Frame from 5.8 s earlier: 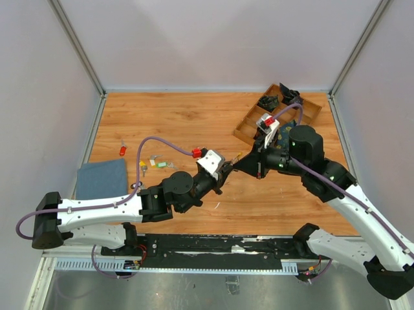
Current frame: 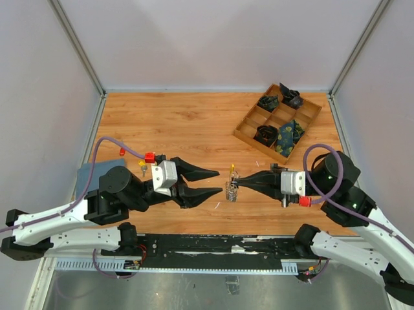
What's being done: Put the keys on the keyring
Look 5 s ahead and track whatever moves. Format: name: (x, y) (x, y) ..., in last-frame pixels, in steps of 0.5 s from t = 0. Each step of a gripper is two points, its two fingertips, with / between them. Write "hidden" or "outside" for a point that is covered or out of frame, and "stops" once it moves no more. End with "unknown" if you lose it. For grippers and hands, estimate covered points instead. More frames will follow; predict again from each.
large metal keyring with yellow handle: (232, 185) (235, 193) (231, 190) (227, 188) (231, 194) (237, 204) (233, 203) (231, 202) (233, 205) stops
robot's left gripper: (219, 174)/(223, 188) (210, 167)/(217, 182) (192, 146)/(205, 154) (167, 150)/(179, 150) (153, 162)/(163, 159) (161, 159)/(171, 159) (163, 159)/(173, 160) (167, 161)/(172, 161) (169, 161)/(169, 161) (164, 160)/(172, 161) (167, 163)/(172, 164)
robot's right gripper: (234, 181)/(234, 181) (236, 189)/(236, 189) (229, 177)/(229, 177) (232, 179)/(232, 179) (235, 188)/(235, 188) (237, 192)/(237, 192) (236, 196)/(236, 196) stops

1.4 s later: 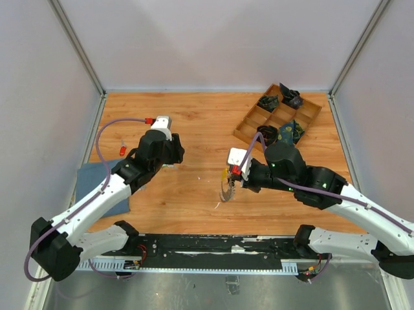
large metal keyring with yellow handle: (227, 187) (228, 190) (238, 204) (233, 204) (231, 202) (232, 204) stops
robot's left gripper: (173, 149)/(183, 150) (152, 161)/(163, 158) (160, 161)/(171, 160) (162, 159)/(173, 159) (167, 161)/(172, 161) (169, 161)/(169, 161) (163, 160)/(171, 160) (166, 163)/(172, 164) (168, 165)/(170, 165) (176, 167)/(176, 167) (172, 163)/(172, 163)
robot's right gripper: (231, 177)/(231, 177) (234, 187)/(234, 186) (237, 191)/(237, 191) (236, 195)/(236, 195) (235, 197)/(235, 197) stops

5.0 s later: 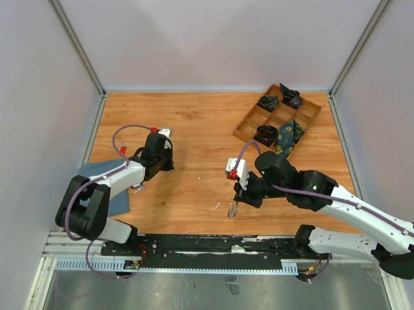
large metal keyring with yellow handle: (234, 207) (231, 208) (233, 207) (234, 207) (234, 206) (234, 203) (241, 196) (244, 193) stops
key with green tag: (166, 170) (171, 174) hidden hidden (184, 171) (191, 171) (203, 185) hidden hidden hidden hidden
robot's left gripper: (172, 164)/(173, 164) (181, 171)/(183, 172) (179, 171)/(185, 172) (181, 172)/(183, 172) (182, 172)/(182, 172) (189, 164)/(189, 164) (201, 180)/(201, 180) (201, 181)/(201, 181) (181, 170)/(181, 170) (189, 176)/(189, 176) (202, 177)/(202, 177)
robot's right gripper: (234, 199)/(234, 198) (234, 199)/(234, 198) (234, 199)/(234, 198) (234, 199)/(234, 198) (235, 197)/(235, 197) (235, 194)/(235, 193) (242, 186)/(243, 186) (248, 181)/(248, 181) stops

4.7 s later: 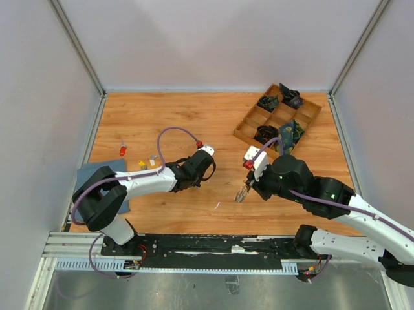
robot's left gripper: (195, 176)/(195, 176) (206, 180)/(206, 180) (207, 184)/(210, 185) (205, 186)/(211, 189) (206, 184)/(211, 187) (206, 184)/(210, 186) (207, 185)/(210, 186) (207, 185)/(209, 186) (208, 186)/(208, 186) (209, 182)/(209, 182) (207, 185)/(212, 188)

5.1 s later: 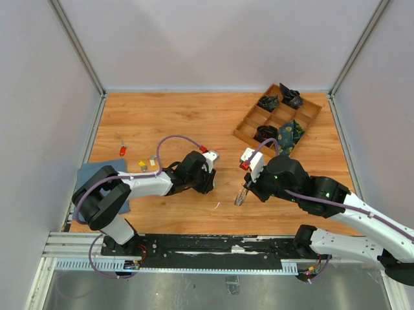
large metal keyring with yellow handle: (241, 196) (241, 196) (240, 196) (240, 196) (240, 196) (240, 196) (240, 205) (235, 213) stops
key with green tag: (210, 185) hidden hidden hidden hidden (210, 185) (207, 179) (204, 179) (198, 180) hidden (201, 182)
robot's left gripper: (208, 185)/(213, 188) (209, 184)/(213, 187) (210, 183)/(214, 186) (210, 184)/(214, 186) (211, 185)/(212, 186) (211, 185)/(211, 185) (211, 174)/(211, 174) (205, 173)/(205, 173) (192, 177)/(192, 177) (198, 181)/(204, 183) (187, 172)/(196, 174)
robot's right gripper: (244, 185)/(245, 184) (244, 185)/(244, 185) (243, 186)/(244, 185) (243, 186)/(244, 185) (243, 186)/(244, 185) (244, 186)/(244, 185) (239, 184)/(239, 184) (241, 188)/(241, 187) (241, 203)/(245, 199) (243, 209)/(250, 202) (234, 219)/(239, 213)

